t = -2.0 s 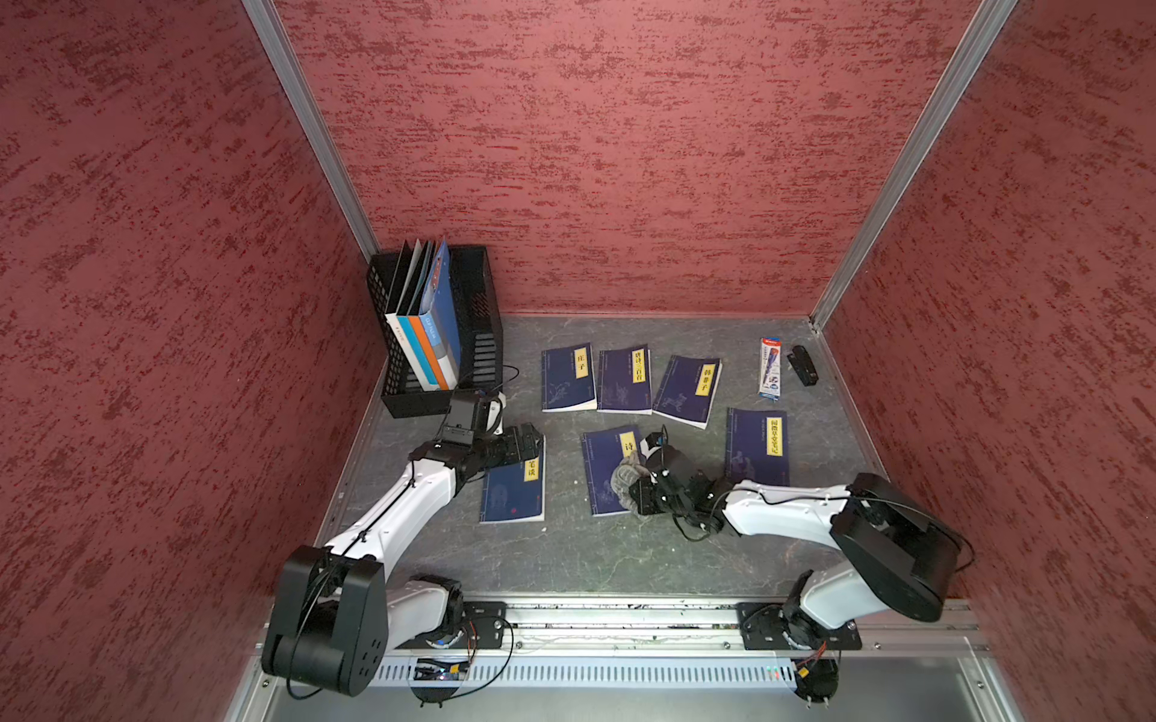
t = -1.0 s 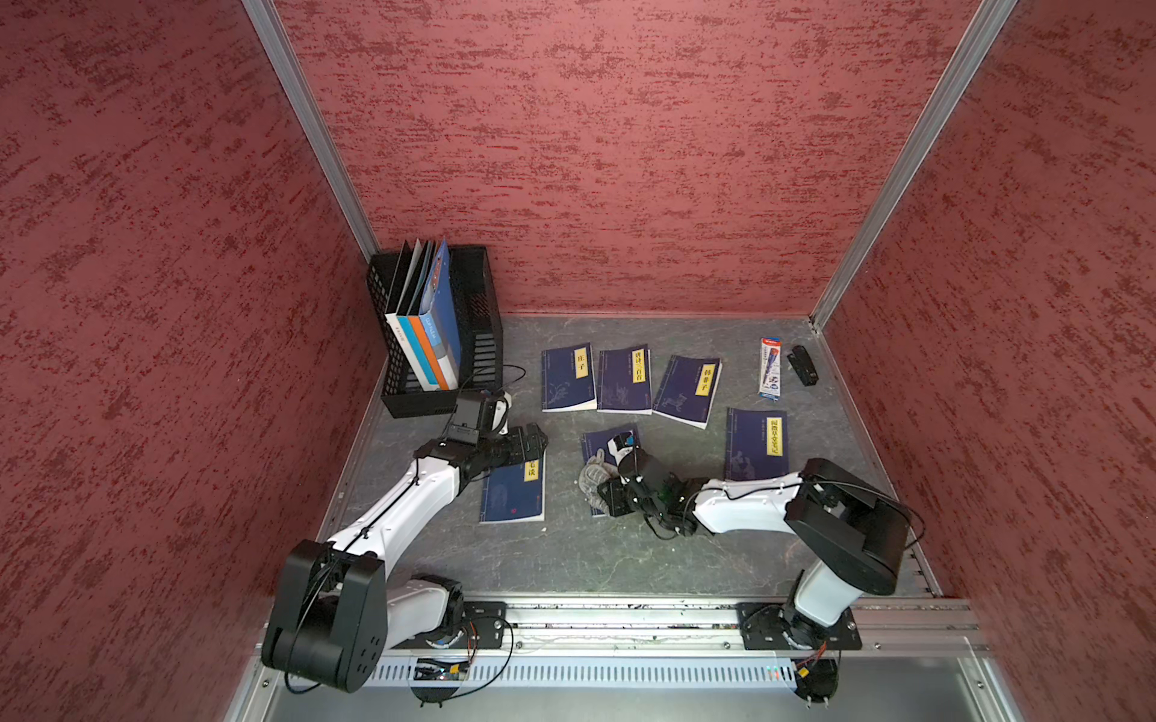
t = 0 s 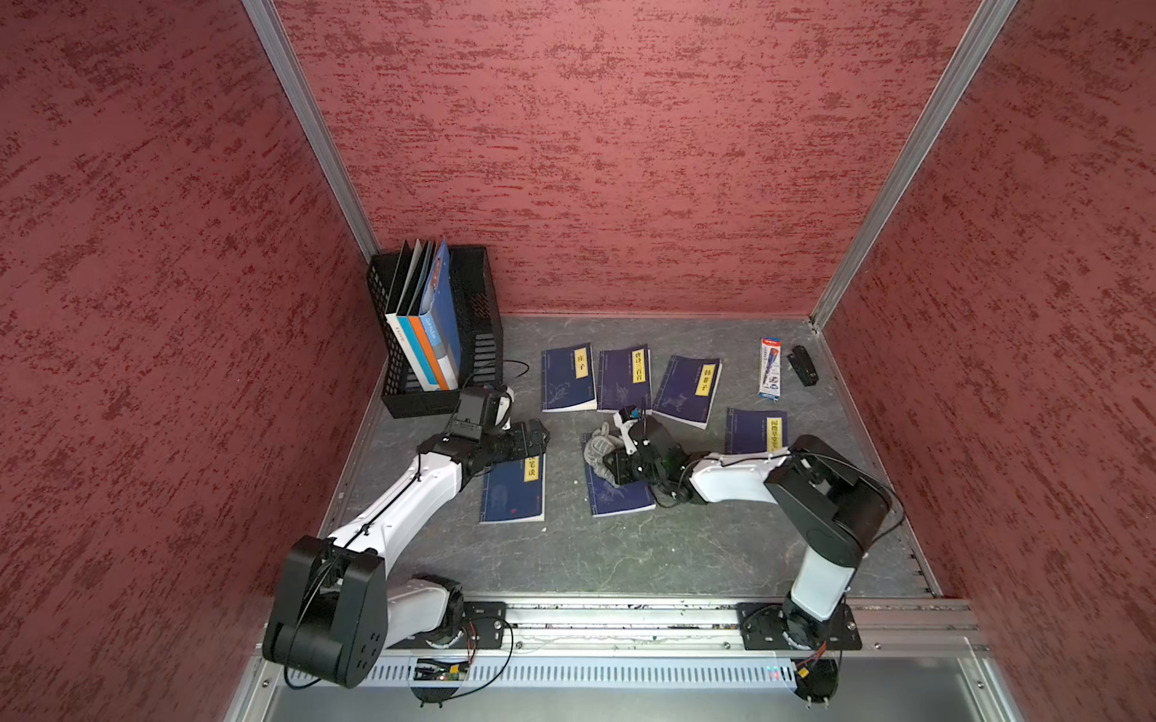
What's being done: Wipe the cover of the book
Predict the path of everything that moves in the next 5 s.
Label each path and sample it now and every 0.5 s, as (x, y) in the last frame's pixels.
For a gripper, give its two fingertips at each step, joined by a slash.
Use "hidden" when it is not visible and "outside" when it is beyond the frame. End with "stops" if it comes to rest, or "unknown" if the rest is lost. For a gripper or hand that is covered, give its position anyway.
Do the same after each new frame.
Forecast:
grey cloth: (600, 449) (601, 483) (592, 483) (592, 487) (592, 445) (607, 460) (611, 465) (622, 454) (629, 466) (630, 455) (634, 444)
robot's left gripper: (510, 443)/(548, 436) (511, 442)/(549, 435) (514, 438)/(553, 431) (517, 438)/(555, 432) (517, 438)/(555, 431) (516, 437)/(555, 431) (518, 436)/(556, 430) (527, 437)/(566, 434) (532, 434)/(570, 431) stops
robot's right gripper: (605, 461)/(611, 460) (608, 500)/(614, 499) (596, 489)/(602, 487) (601, 499)/(607, 497) (594, 443)/(601, 442) (611, 478)/(617, 476) (612, 470)/(618, 469) (629, 455)/(637, 454) (629, 492)/(636, 492) (621, 483)/(629, 484) (637, 446)/(645, 447)

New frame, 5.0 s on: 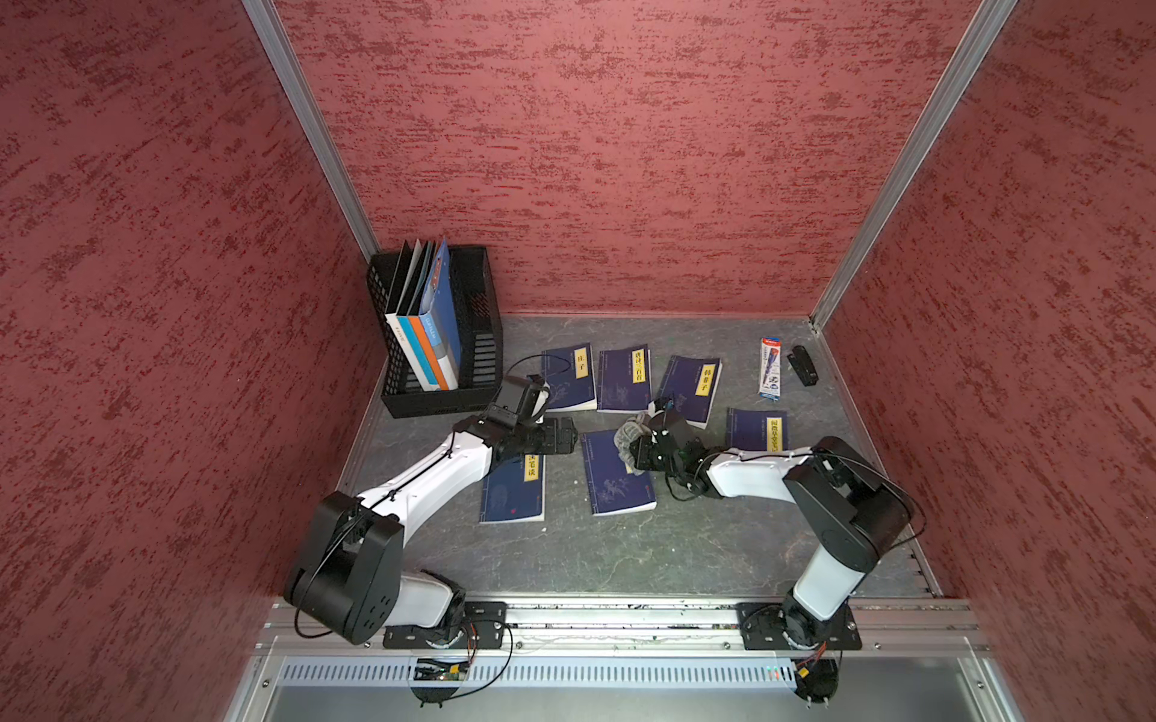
grey cloth: (630, 444) (671, 449) (697, 453) stops
dark blue book with yellow label: (616, 471) (616, 471) (616, 471) (616, 471) (617, 470) (619, 469) (621, 469) (623, 469) (625, 464) (625, 457) (576, 454)
robot's left gripper: (537, 437)/(576, 436) (540, 440)/(580, 440) (549, 446)/(588, 447) (563, 456)/(602, 456) (576, 463)/(614, 461) (581, 474)/(613, 470) (592, 472)/(615, 468) (595, 468)/(611, 465) (597, 461)/(610, 459) (608, 458)/(609, 458) (569, 451)/(571, 450)
robot's right gripper: (635, 447)/(643, 448) (689, 449)/(700, 451) (701, 433)/(731, 439) (650, 446)/(674, 444) (642, 478)/(658, 475) (645, 482)/(655, 480) (643, 488)/(651, 486) (643, 487)/(651, 486) (641, 485)/(649, 484) (638, 482)/(648, 481) (630, 464)/(649, 461)

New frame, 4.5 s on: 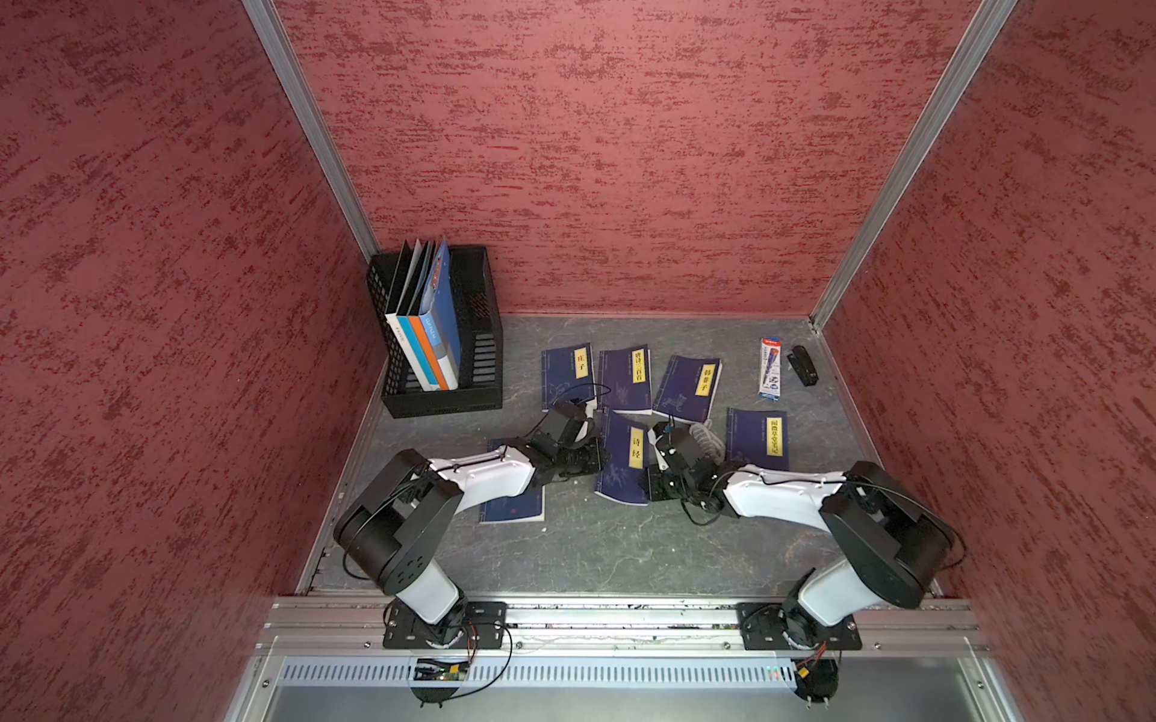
dark blue book with yellow label: (625, 457) (576, 454) (527, 451) (521, 464) (517, 473) (520, 474) (518, 469) (518, 469) (531, 464) (540, 459) (546, 455)
blue book with yellow label: (513, 480) (513, 480) (513, 480) (513, 480) (513, 480) (513, 480) (513, 480) (513, 480) (530, 471) (540, 466) (547, 462)
robot's left gripper: (608, 458)/(609, 458) (569, 451)/(571, 450) (509, 454)/(511, 452) (502, 464)/(504, 462) (497, 471)/(499, 470) (498, 472)/(501, 470) (491, 477)/(501, 472) (479, 489)/(509, 475) (500, 485)/(517, 475) (521, 470)/(537, 463) (520, 471)/(539, 462)
robot's right gripper: (638, 482)/(648, 481) (630, 464)/(649, 461) (627, 464)/(648, 460) (621, 462)/(641, 457) (613, 460)/(632, 455) (608, 459)/(627, 453) (606, 456)/(625, 450) (589, 457)/(608, 449) (573, 464)/(591, 456) stops

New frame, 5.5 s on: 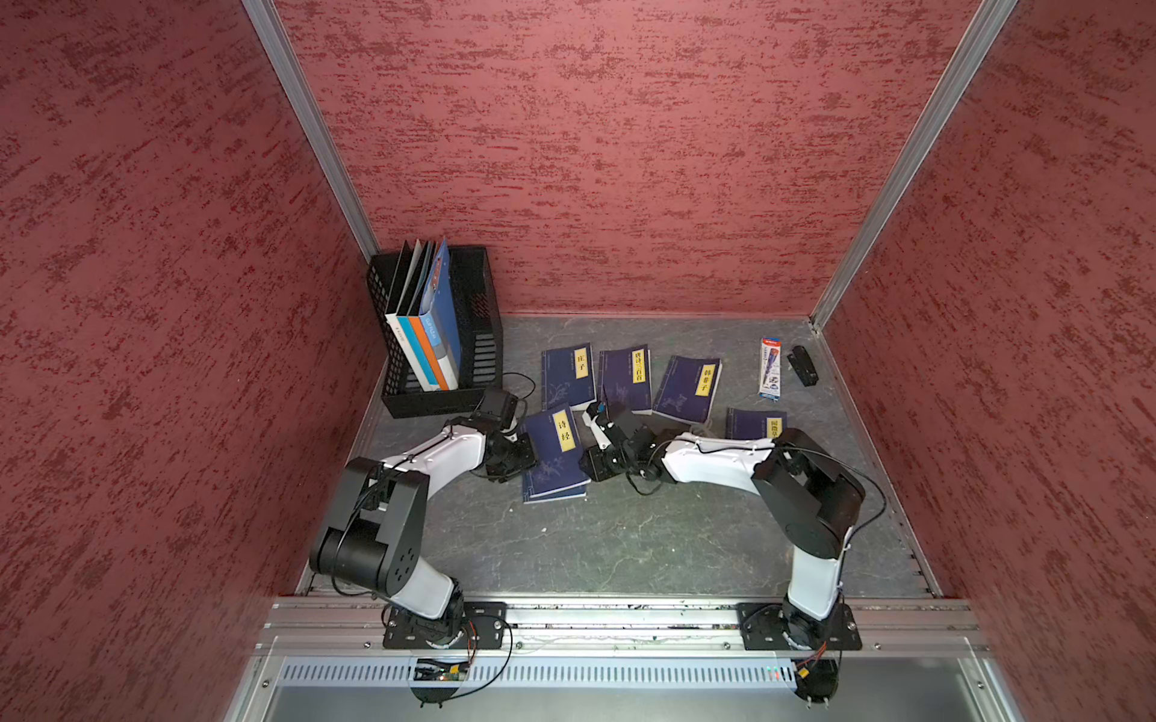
grey cloth: (701, 449) (701, 449) (701, 449) (701, 449) (701, 449) (701, 449) (695, 449) (672, 451) (656, 446) stops
dark blue book with yellow label: (757, 448) (757, 448) (757, 448) (757, 448) (757, 448) (757, 448) (750, 449) (726, 448) (709, 449) stops
robot's left gripper: (522, 471)/(539, 463) (524, 472)/(538, 466) (525, 474)/(539, 468) (514, 480)/(539, 471) (523, 457)/(559, 451) (530, 450)/(565, 446) (531, 437)/(566, 433) (529, 430)/(563, 427) (558, 433)/(591, 434) (592, 434)/(624, 437) (585, 433)/(618, 437)
robot's right gripper: (581, 464)/(594, 459) (578, 476)/(588, 472) (578, 484)/(587, 480) (593, 466)/(613, 459) (720, 408)/(752, 417) (766, 440)/(799, 457) (755, 439)/(779, 451) (732, 443)/(755, 451) (716, 446)/(746, 452) (704, 397)/(733, 401) (711, 393)/(740, 397)

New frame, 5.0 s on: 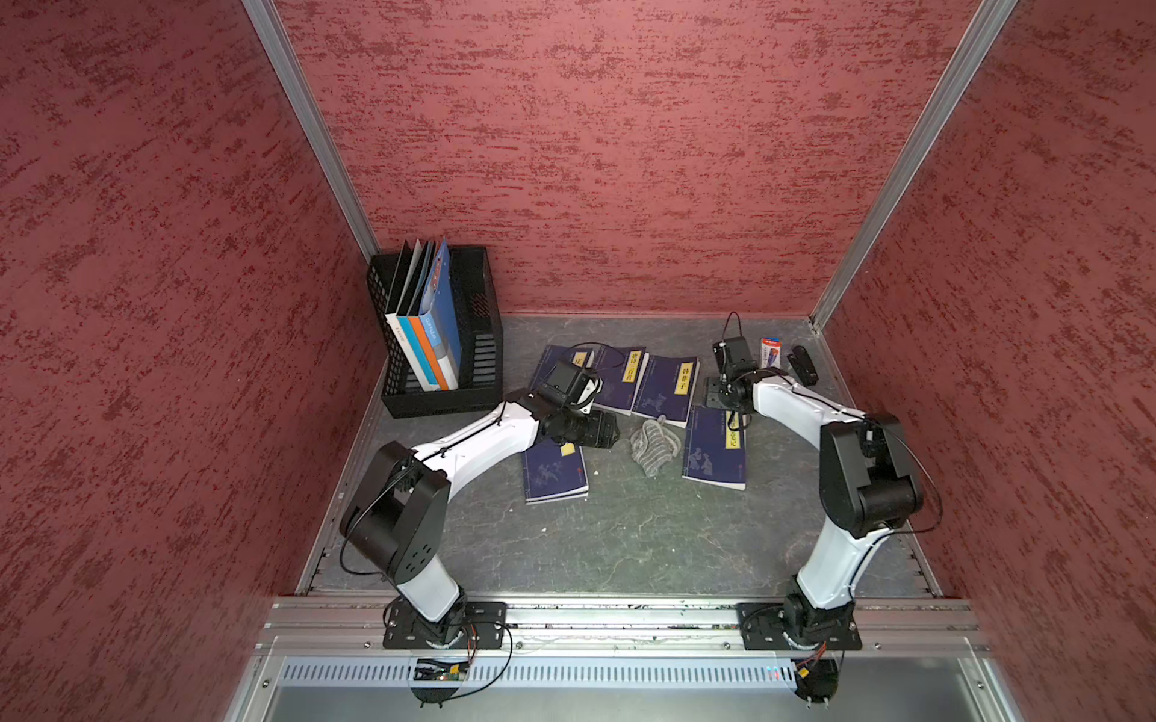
grey cloth: (654, 446) (654, 446) (654, 446) (654, 446) (651, 445) (649, 444) (648, 444) (648, 444) (633, 440) (623, 439) (620, 439)
dark blue book with yellow label: (715, 446) (715, 446) (715, 446) (713, 449) (700, 471) (686, 493) (683, 495) stops
robot's left gripper: (585, 433)/(618, 436) (580, 434)/(613, 438) (572, 435)/(605, 439) (569, 435)/(603, 438) (569, 434)/(603, 437) (573, 436)/(606, 440) (590, 452)/(623, 459) (600, 441)/(632, 448) (594, 435)/(628, 441) (563, 424)/(599, 426) (521, 436)/(558, 433)
robot's right gripper: (711, 395)/(740, 398) (699, 395)/(726, 398) (695, 410)/(719, 414) (693, 405)/(719, 410) (694, 419)/(720, 423) (683, 447)/(712, 451) (710, 466)/(741, 475) (701, 475)/(724, 482) (675, 460)/(697, 463) (665, 417)/(694, 416) (615, 435)/(644, 425)

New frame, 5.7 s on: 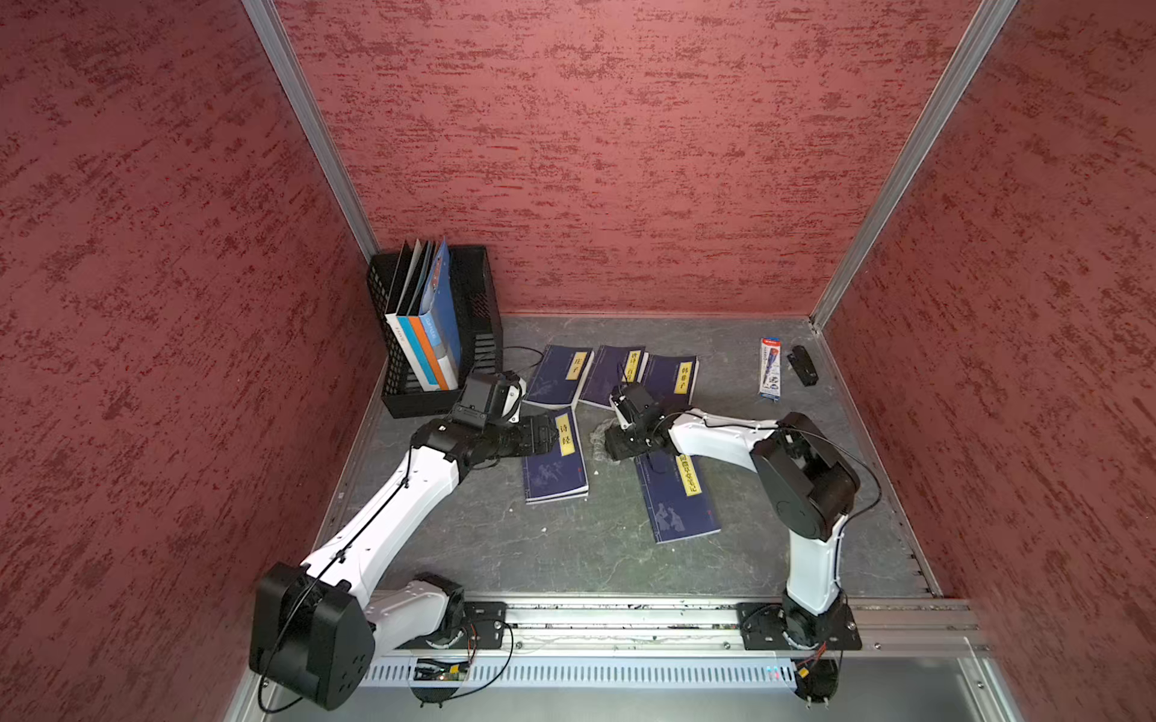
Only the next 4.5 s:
grey cloth: (616, 439) (622, 433) (662, 467) (688, 493) (684, 492) (685, 490) (689, 492) (689, 492) (679, 474) (694, 493)
robot's left gripper: (520, 438)/(556, 434) (521, 440)/(557, 436) (531, 444)/(567, 440) (554, 439)/(589, 439) stops
robot's right gripper: (609, 446)/(631, 440) (620, 439)/(628, 437) (669, 462)/(677, 461) (686, 502)/(698, 502) (680, 492)/(710, 493) (672, 477)/(708, 476) (685, 479)/(695, 480) (691, 501)/(699, 501) (671, 457)/(680, 458) (690, 502)/(699, 504)

